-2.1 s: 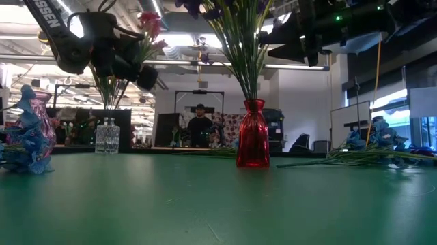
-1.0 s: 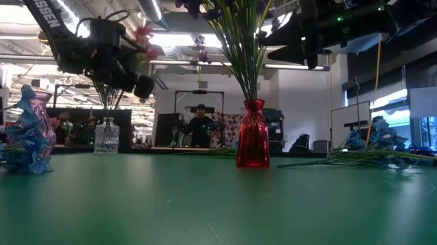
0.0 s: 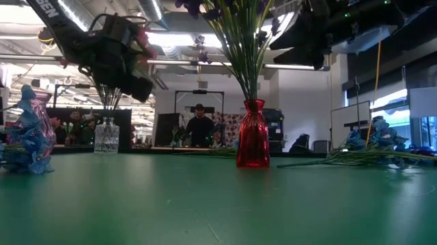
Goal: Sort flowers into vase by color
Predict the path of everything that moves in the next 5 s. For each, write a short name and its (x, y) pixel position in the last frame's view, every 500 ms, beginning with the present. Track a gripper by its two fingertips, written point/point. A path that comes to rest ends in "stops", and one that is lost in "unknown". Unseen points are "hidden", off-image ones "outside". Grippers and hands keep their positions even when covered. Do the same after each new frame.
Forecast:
robot's left gripper: (122, 85)/(131, 88) (121, 85)/(132, 89) (116, 81)/(127, 83) (111, 80)/(123, 82) (105, 85)/(117, 86) (103, 93)/(115, 94) (106, 95)/(119, 94) (123, 75)/(129, 70) (137, 54)/(140, 45) (148, 54)/(153, 46) (149, 55)/(154, 50)
robot's right gripper: (269, 49)/(274, 62) (269, 49)/(274, 61) (271, 54)/(276, 66) (271, 53)/(276, 66) (272, 55)/(277, 68) (272, 55)/(278, 69) (273, 58)/(279, 71) (282, 67)/(290, 77) (311, 67)/(324, 78) (336, 98)/(366, 108) (336, 146)/(363, 158)

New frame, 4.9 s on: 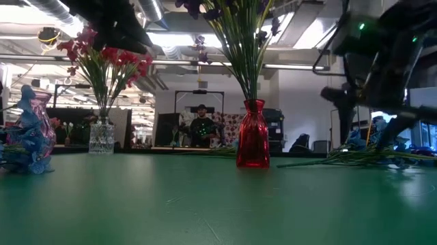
blue flower bouquet: (372, 149) (367, 150) (347, 95) hidden hidden hidden hidden hidden hidden hidden (104, 7)
robot's left gripper: (149, 55)/(154, 48) (151, 51)/(155, 44) outside outside outside outside outside outside outside outside (108, 3)/(108, 2)
robot's right gripper: (341, 144)/(371, 155) (341, 155)/(351, 159) (349, 110)/(350, 111) outside outside outside outside outside outside outside outside

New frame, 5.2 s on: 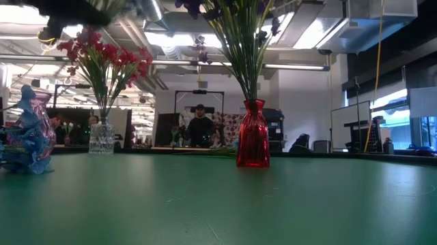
blue flower bouquet: (104, 7) (100, 10) (74, 10) hidden hidden hidden hidden (49, 10) (50, 15) (53, 22) (55, 26)
robot's left gripper: (113, 25)/(113, 25) (110, 25)/(110, 24) (95, 6)/(95, 6) outside outside outside outside outside outside outside outside

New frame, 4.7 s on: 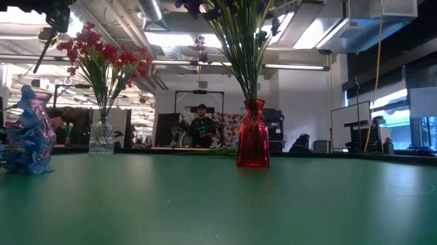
blue flower bouquet: (55, 24) (53, 27) (48, 17) (44, 7) hidden hidden hidden hidden hidden hidden hidden
robot's left gripper: outside (88, 0)/outside outside outside outside outside outside outside outside outside outside

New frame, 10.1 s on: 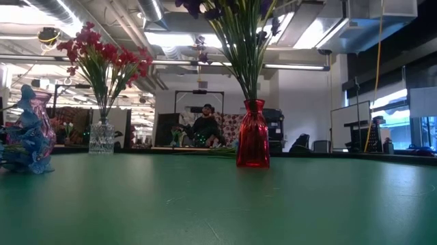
blue flower bouquet: hidden hidden hidden (205, 22) (192, 17) (176, 11) (164, 7) hidden hidden hidden (48, 13)
robot's left gripper: outside outside outside outside (207, 12)/outside (214, 10)/outside outside outside outside outside outside
robot's right gripper: outside outside outside (396, 33)/(395, 35) (304, 30)/(303, 32) (259, 27)/(259, 29) (231, 16)/(231, 19) outside outside outside outside

